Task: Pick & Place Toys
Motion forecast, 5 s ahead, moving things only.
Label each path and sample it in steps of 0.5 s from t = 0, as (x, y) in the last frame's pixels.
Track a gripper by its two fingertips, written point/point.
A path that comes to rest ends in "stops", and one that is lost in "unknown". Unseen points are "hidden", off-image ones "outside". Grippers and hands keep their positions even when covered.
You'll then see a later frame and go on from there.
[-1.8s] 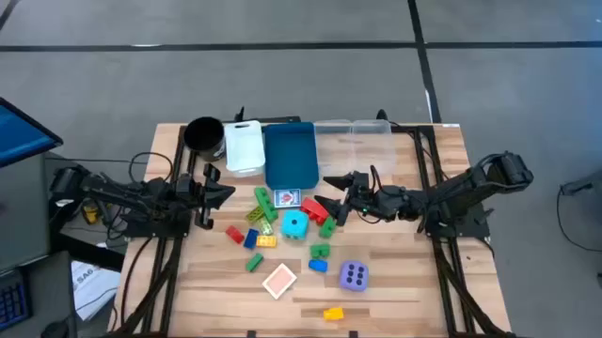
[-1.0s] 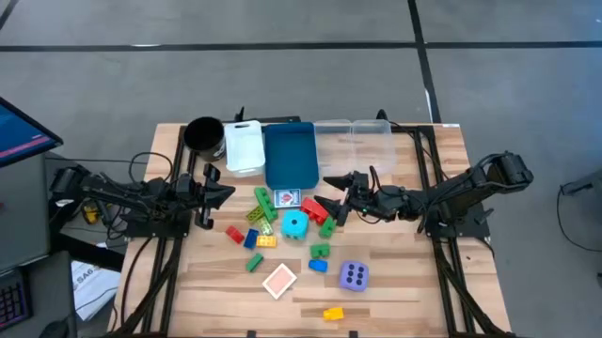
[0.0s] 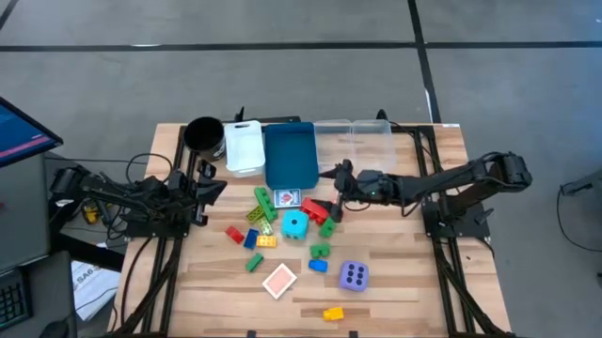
robot's left gripper: (228, 183)/(228, 183) (234, 187)/(234, 187) (245, 196)/(245, 196) stops
robot's right gripper: (311, 199)/(318, 175) (307, 218)/(312, 193) (307, 227)/(311, 202) (308, 236)/(309, 211) (307, 233)/(308, 208) (309, 239)/(309, 213) (309, 236)/(309, 210) (295, 242)/(298, 220) (296, 235)/(303, 212) stops

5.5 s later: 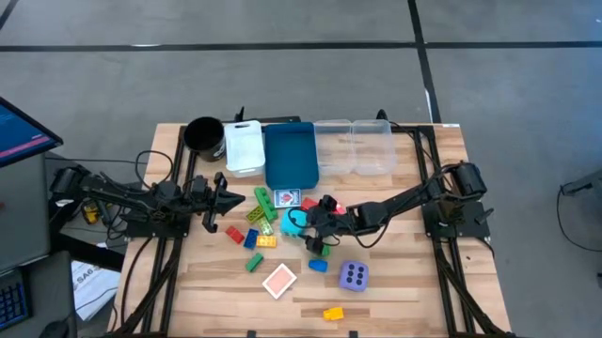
turquoise die: (293, 223) (293, 223) (290, 223) (287, 221) (282, 218) (288, 181) (294, 144) (293, 139) (294, 149) (296, 158) (297, 164)
robot's right gripper: (298, 235)/(307, 212) (298, 235)/(306, 213) (292, 233)/(301, 211) (291, 230)/(300, 211) (288, 228)/(296, 210) (288, 199)/(301, 183) (294, 147)/(311, 138) (291, 147)/(308, 137) (289, 150)/(306, 138) (287, 185)/(298, 164) (314, 258)/(318, 230)

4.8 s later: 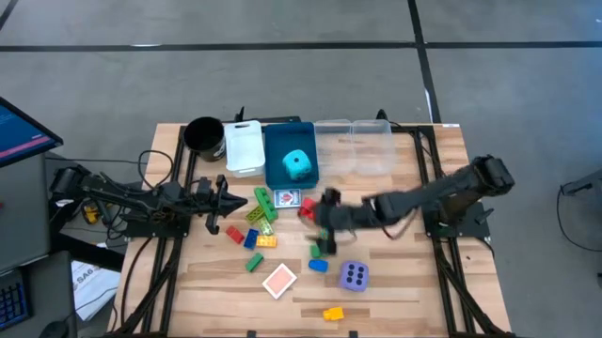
robot's left gripper: (248, 201)/(248, 201) (245, 198)/(245, 198) (233, 188)/(233, 188) stops
robot's right gripper: (305, 238)/(309, 211) (325, 269)/(331, 243) (352, 270)/(353, 268) (362, 274)/(363, 274) (359, 280)/(364, 268) (381, 271)/(387, 256) (376, 267)/(379, 255) (365, 268)/(370, 256) (369, 277)/(373, 264) (369, 287)/(371, 272) (363, 282)/(367, 269)

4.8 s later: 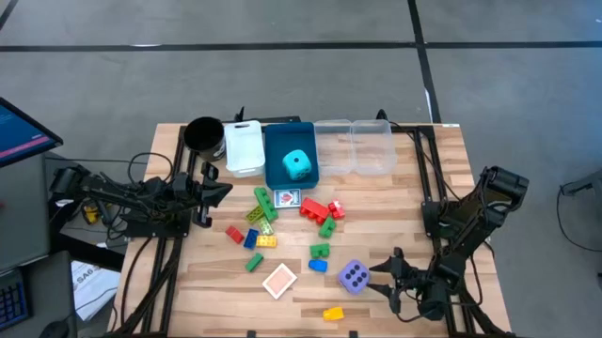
purple die: (354, 277) (345, 268) (342, 265) (338, 262) (335, 258) (333, 255) (330, 252) stops
green arch brick: (320, 251) (320, 251) (318, 250) (316, 249) (314, 248) (311, 246) stops
bright blue brick: (318, 266) (318, 266) (315, 265) (313, 264) (310, 263) (308, 261) stops
robot's right gripper: (366, 284)/(369, 269) (358, 275)/(362, 263) (351, 270)/(356, 258) (351, 277)/(357, 258) (344, 266)/(353, 246) (344, 275)/(352, 254) (342, 282)/(344, 258) (343, 279)/(346, 254) (341, 268)/(347, 243) (337, 260)/(346, 238) (337, 263)/(345, 240)

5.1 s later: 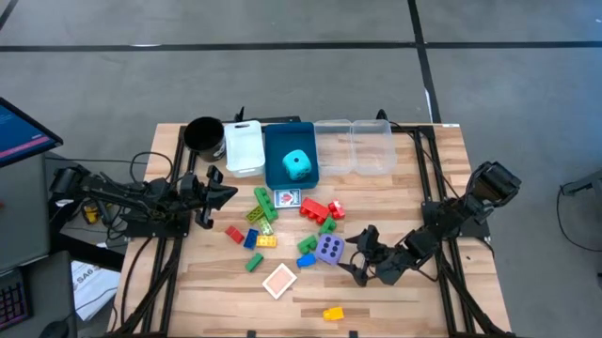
purple die: (329, 249) (329, 248) (328, 247) (326, 247) (318, 245) (315, 239) (314, 235) (308, 220) (302, 192) (298, 144) (293, 127)
green arch brick: (308, 244) (307, 244) (307, 244) (306, 244) (300, 241) (295, 238) stops
robot's right gripper: (337, 263)/(345, 241) (334, 260)/(342, 237) (337, 259)/(345, 236) (330, 262)/(341, 240) (320, 258)/(332, 236) (316, 253)/(327, 232) (317, 250)/(328, 232) (311, 250)/(323, 230) (298, 194)/(313, 177) (297, 137)/(313, 125) (295, 138)/(309, 125)

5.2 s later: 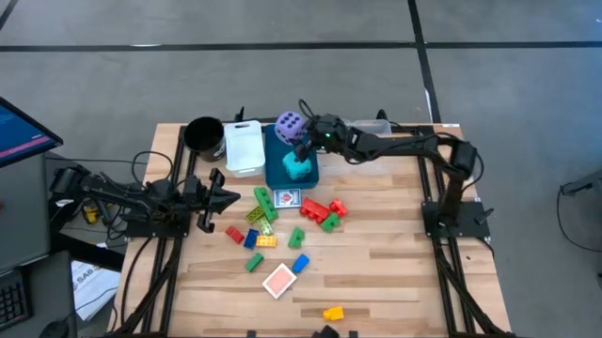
purple die: (291, 128) (278, 139) (285, 140) stops
robot's right gripper: (289, 139)/(302, 125) (280, 146)/(293, 130) (286, 158)/(298, 139) (309, 198)/(323, 174) (330, 220)/(343, 198) (326, 243)/(328, 217) (336, 232)/(336, 209) (334, 233)/(332, 212) (333, 226)/(333, 205) (330, 236)/(328, 217) (325, 235)/(323, 217)

